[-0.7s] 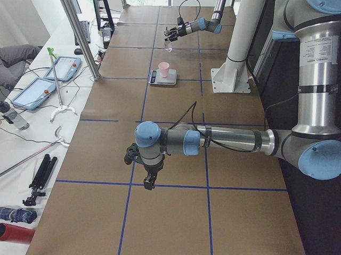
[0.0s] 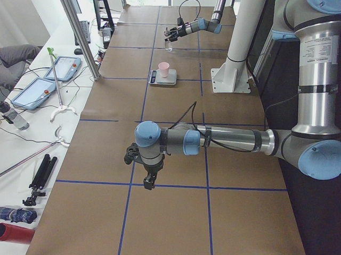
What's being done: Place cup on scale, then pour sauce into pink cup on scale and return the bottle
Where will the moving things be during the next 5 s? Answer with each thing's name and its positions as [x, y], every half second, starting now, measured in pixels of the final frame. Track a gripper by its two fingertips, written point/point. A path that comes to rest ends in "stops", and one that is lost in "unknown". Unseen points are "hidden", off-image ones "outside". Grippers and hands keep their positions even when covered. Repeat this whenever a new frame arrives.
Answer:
robot's right gripper: [169, 43]/[169, 39] [169, 44]/[169, 39] [170, 45]/[170, 38] [170, 45]/[170, 38] [170, 44]/[170, 37] [169, 43]/[170, 36] [169, 41]/[170, 34] [171, 41]/[172, 35] [175, 43]/[175, 37] [180, 49]/[179, 42] [184, 52]/[182, 46]

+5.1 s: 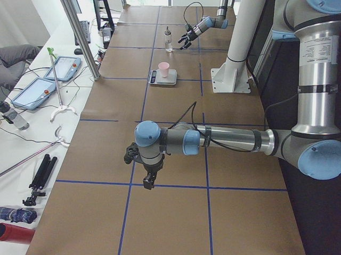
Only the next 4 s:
robot's right gripper: [184, 51]/[182, 45] [180, 43]/[179, 37] [174, 29]/[172, 23] [170, 11]/[167, 6] [172, 7]/[170, 2] [180, 11]/[179, 6] stops

